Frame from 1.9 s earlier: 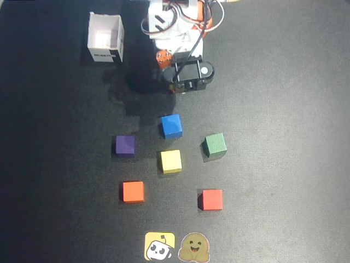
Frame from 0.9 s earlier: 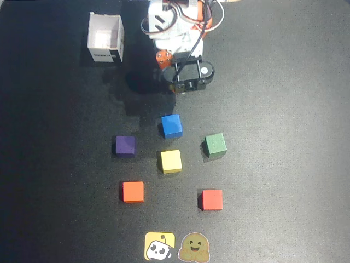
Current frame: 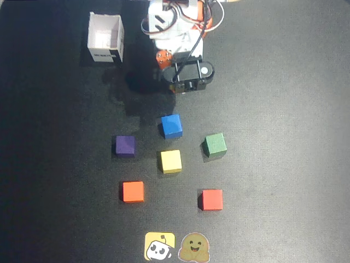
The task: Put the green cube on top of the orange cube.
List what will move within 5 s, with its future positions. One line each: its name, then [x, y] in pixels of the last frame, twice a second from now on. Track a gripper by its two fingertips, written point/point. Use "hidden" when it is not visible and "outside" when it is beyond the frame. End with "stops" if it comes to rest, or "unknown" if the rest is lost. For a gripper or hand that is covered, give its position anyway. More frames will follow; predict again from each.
gripper: [180, 91]/[179, 91] [180, 91]/[179, 91] [180, 91]/[179, 91] [180, 91]/[179, 91] [180, 93]/[170, 92] [179, 107]/[167, 106] [187, 135]/[175, 136] [228, 141]/[216, 145] [226, 142]/[208, 146] [231, 142]/[214, 147] [229, 141]/[216, 144]

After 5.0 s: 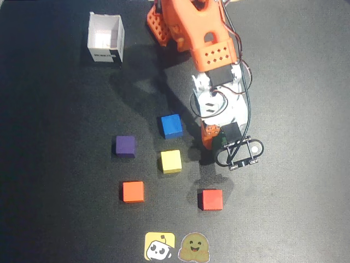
green cube: [218, 144] [217, 136] [193, 136] hidden hidden hidden hidden hidden hidden hidden hidden
gripper: [229, 141]/[216, 144] [226, 136]/[215, 137] [194, 139]/[183, 138] [172, 140]/[160, 137] [159, 150]/[148, 147] [148, 160]/[137, 155] [139, 173]/[128, 170] [137, 182]/[126, 180] [142, 185]/[130, 183] [143, 189]/[131, 188] [142, 192]/[131, 190]

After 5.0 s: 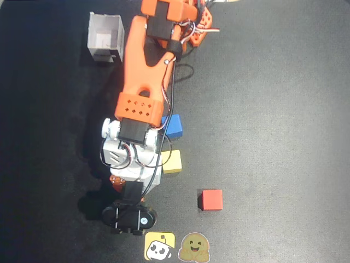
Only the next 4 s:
gripper: [142, 192]/[131, 190] [142, 192]/[129, 189] [142, 194]/[127, 191] [141, 191]/[124, 188] [143, 182]/[124, 179] [155, 147]/[155, 147] [170, 111]/[169, 111] [176, 102]/[176, 102] [177, 92]/[177, 92]

